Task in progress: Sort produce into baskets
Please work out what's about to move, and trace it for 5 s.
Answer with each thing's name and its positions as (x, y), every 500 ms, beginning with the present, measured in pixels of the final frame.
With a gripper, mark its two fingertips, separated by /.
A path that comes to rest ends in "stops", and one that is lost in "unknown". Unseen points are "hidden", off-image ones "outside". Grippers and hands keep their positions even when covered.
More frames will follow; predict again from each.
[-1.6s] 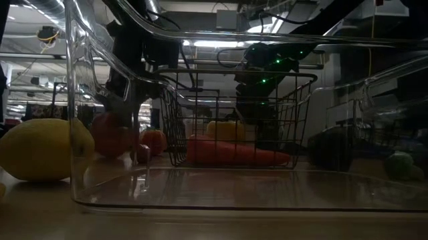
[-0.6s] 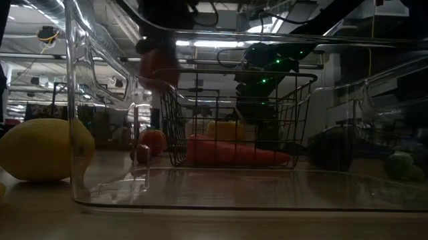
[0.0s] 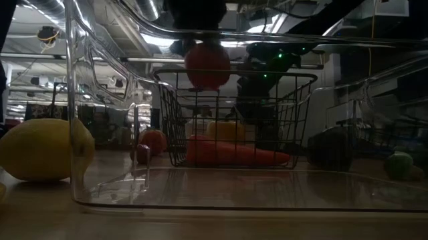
red bell pepper: (207, 66) (210, 95) (213, 124) (213, 130) (213, 131) (213, 131) (213, 131) (213, 131) (213, 131) (215, 133) (211, 136)
robot's left gripper: (208, 73)/(220, 57) (212, 105)/(226, 95) (213, 129)/(226, 125) (213, 129)/(227, 125) (213, 129)/(227, 125) (212, 130)/(228, 124) (212, 130)/(228, 125) (212, 130)/(228, 125) (212, 130)/(228, 125) (211, 130)/(224, 126) (214, 130)/(229, 123)
robot's right gripper: (233, 107)/(241, 108) (244, 66)/(252, 71) (263, 43)/(269, 50) (266, 42)/(272, 49) (278, 20)/(273, 39) (294, 21)/(283, 45) (303, 59)/(296, 78) (322, 82)/(314, 96) (329, 95)/(321, 107) stops

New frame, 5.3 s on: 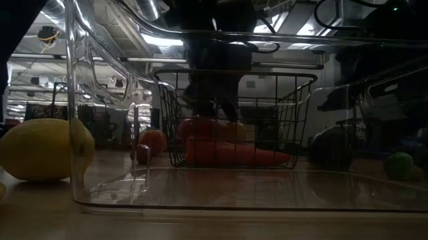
robot's left gripper: (216, 129)/(234, 121) (217, 127)/(237, 118) (227, 100)/(244, 86) (202, 63)/(214, 47) (161, 68)/(176, 62) (147, 98)/(161, 95) (145, 123)/(161, 120) (146, 135)/(163, 133) (147, 142)/(165, 139) stops

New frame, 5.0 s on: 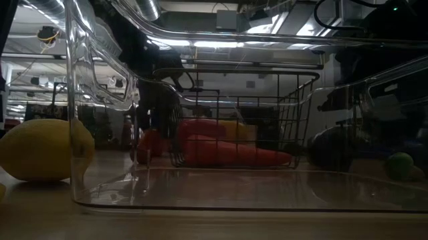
small orange pumpkin: (152, 142) (157, 131) (165, 104) (199, 89) (202, 109) (201, 115) (199, 115) (201, 116) (202, 126) hidden hidden
robot's left gripper: (150, 141)/(165, 139) (154, 128)/(169, 124) (164, 102)/(180, 94) (194, 95)/(209, 84) (198, 116)/(214, 107) (195, 120)/(211, 111) (195, 120)/(211, 111) (197, 119)/(212, 112) (197, 119)/(213, 111) (202, 106)/(218, 96) (196, 95)/(206, 78)
robot's right gripper: (329, 95)/(320, 107) (329, 95)/(321, 107) (316, 96)/(317, 104) (308, 85)/(311, 93) stops

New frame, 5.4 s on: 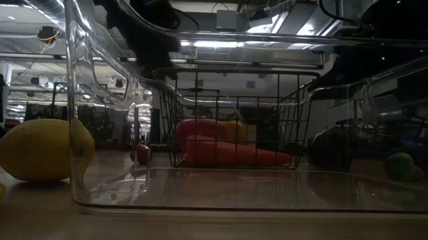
small dark red fruit: (140, 154) (140, 154) (140, 154) (140, 154) (140, 154) (140, 154) (139, 143) (141, 90) (147, 39) (156, 25) (161, 61)
robot's left gripper: (171, 97)/(173, 81) (147, 126)/(141, 115) (151, 138)/(137, 133) (152, 148)/(137, 147) (147, 161)/(137, 162) (145, 161)/(140, 161) (144, 156)/(140, 155) (142, 109)/(138, 103) (161, 36)/(157, 17) (165, 27)/outside (170, 51)/(159, 26)

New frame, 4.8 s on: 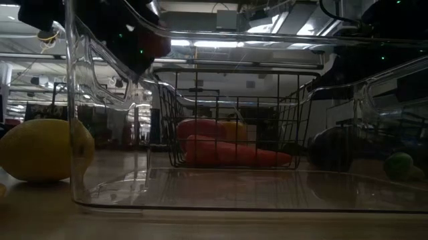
small dark red fruit: (156, 44) (169, 88) (183, 131) (191, 157) stops
robot's left gripper: (166, 48)/(155, 22) (173, 56)/(161, 26) (175, 56)/(160, 25) (180, 59)/(167, 30) (183, 61)/(172, 35) stops
robot's right gripper: (309, 87)/(313, 96) (309, 87)/(313, 96) (306, 82)/(315, 90) (311, 114)/(324, 121) (309, 132)/(321, 137) (308, 147)/(321, 150) (313, 157)/(324, 158) (313, 156)/(318, 157) (308, 154)/(311, 155) (279, 121)/(281, 124) (282, 106)/(283, 108)

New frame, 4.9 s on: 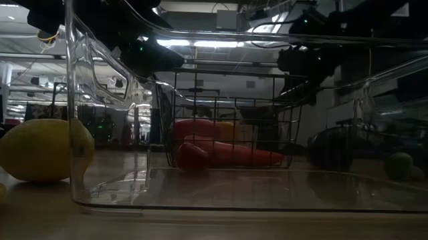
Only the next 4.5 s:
bright red fruit: (289, 107) (290, 74) (305, 33) (336, 50) (355, 102) (374, 154) (384, 175) stops
robot's left gripper: (183, 62)/(171, 35) (184, 63)/(174, 38) (185, 64)/(175, 40) (185, 64)/(175, 40) (185, 60)/(175, 36) (167, 34)/(154, 6) (87, 89)/(72, 74) (59, 133)/(43, 128) (62, 145)/(48, 141) (61, 151)/(47, 147)
robot's right gripper: (276, 107)/(278, 109) (274, 70)/(274, 73) (310, 24)/(304, 31) (341, 49)/(329, 57) (347, 64)/(321, 80) stops

